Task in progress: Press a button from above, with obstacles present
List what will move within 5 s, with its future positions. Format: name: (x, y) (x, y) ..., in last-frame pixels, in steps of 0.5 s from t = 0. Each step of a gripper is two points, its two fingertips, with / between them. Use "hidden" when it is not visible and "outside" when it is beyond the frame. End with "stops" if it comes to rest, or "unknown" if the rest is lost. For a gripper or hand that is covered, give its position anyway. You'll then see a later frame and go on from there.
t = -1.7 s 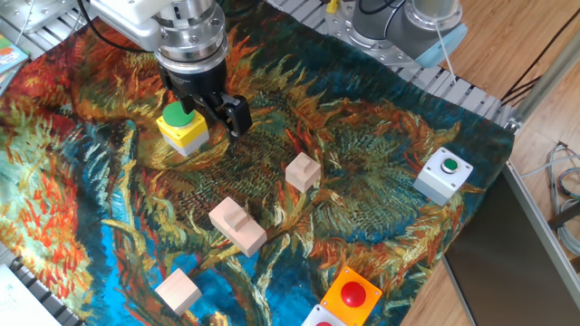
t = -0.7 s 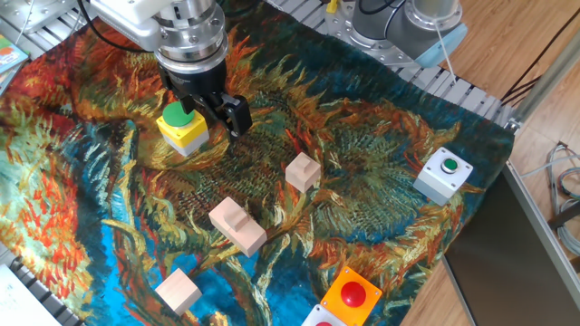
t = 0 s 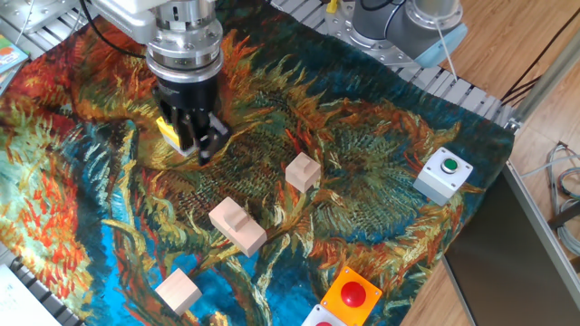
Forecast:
black robot gripper: (203, 164)/(198, 158) (199, 161)/(194, 158) (199, 156)/(195, 154) (200, 150)/(195, 148) (196, 146)/(191, 144) (188, 146)/(184, 143) (181, 146)/(177, 143) (187, 138)/(182, 135) (192, 129)/(187, 127) (198, 131)/(193, 128) (200, 133)/(196, 130)

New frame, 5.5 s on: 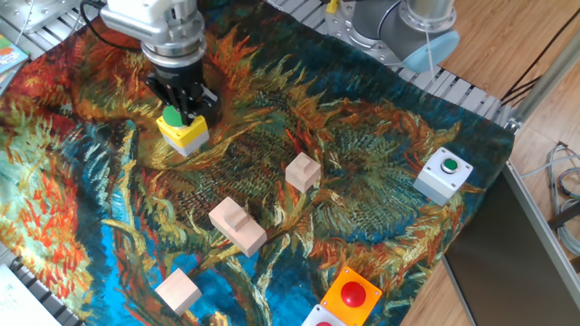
black robot gripper: (190, 125)/(186, 122) (187, 120)/(182, 118) (184, 118)/(179, 115) (181, 115)/(176, 112) (178, 112)/(173, 110) (178, 114)/(174, 111) (179, 116)/(174, 113) (179, 107)/(174, 105) (180, 108)/(176, 105) (184, 114)/(179, 112) (187, 121)/(182, 118)

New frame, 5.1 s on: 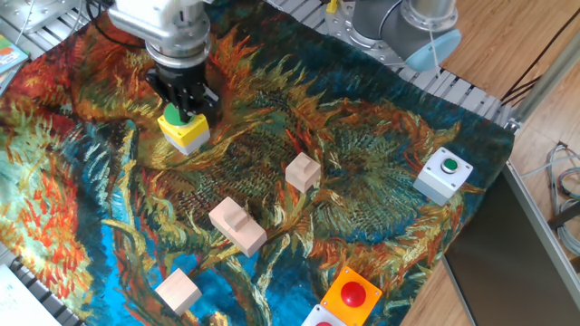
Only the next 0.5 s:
black robot gripper: (188, 122)/(183, 120) (194, 146)/(190, 143)

